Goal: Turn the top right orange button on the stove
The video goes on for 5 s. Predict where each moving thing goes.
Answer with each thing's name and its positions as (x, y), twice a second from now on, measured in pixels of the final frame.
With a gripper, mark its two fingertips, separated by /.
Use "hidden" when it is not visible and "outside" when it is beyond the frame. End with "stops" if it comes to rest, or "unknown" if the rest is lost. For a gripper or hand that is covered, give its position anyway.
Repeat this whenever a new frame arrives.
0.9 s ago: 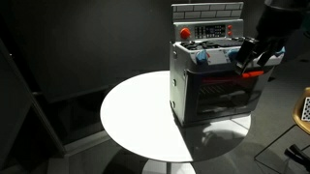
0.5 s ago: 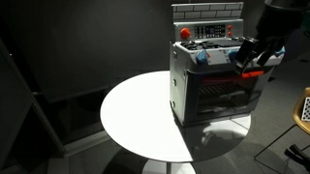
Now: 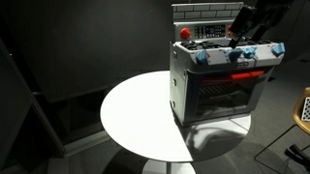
black robot gripper: (232, 47)/(254, 41) (235, 23)/(259, 17) (243, 16)/(269, 10) (243, 18)/(269, 11) (239, 21)/(263, 15) (234, 24)/(257, 18) (231, 27)/(253, 21) (230, 28)/(252, 22) (231, 29)/(253, 23) (230, 28)/(253, 24) (242, 21)/(268, 16)

